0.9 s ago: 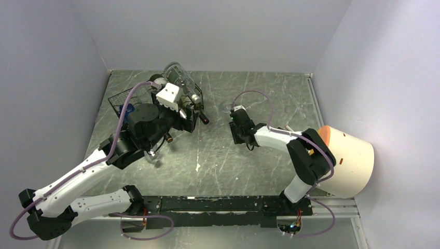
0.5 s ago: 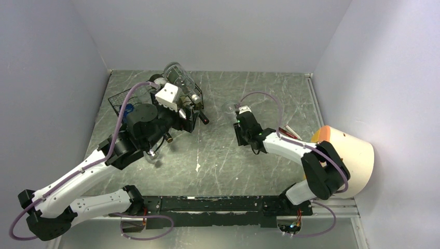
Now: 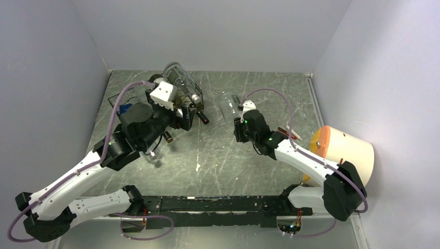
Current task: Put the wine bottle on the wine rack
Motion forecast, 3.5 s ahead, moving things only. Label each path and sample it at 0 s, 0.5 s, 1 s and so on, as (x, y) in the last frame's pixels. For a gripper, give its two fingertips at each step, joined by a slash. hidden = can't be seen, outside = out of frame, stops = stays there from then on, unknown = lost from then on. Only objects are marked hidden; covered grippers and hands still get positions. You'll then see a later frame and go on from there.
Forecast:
clear glass wine bottle: (231, 108) (188, 91) (139, 99) (132, 102) (128, 104) (127, 105) stops
robot's left gripper: (174, 99)/(195, 108) (151, 81)/(176, 90) (126, 79)/(152, 87) (122, 82)/(148, 89) (121, 84)/(147, 91) (121, 86)/(147, 92) (119, 92)/(145, 96) (114, 107)/(140, 109)
robot's right gripper: (235, 131)/(241, 129) (194, 121)/(200, 118) (147, 130)/(153, 127) (136, 127)/(142, 125) (129, 123)/(139, 121) (127, 121)/(141, 117) (145, 115)/(164, 110) (219, 119)/(240, 119)

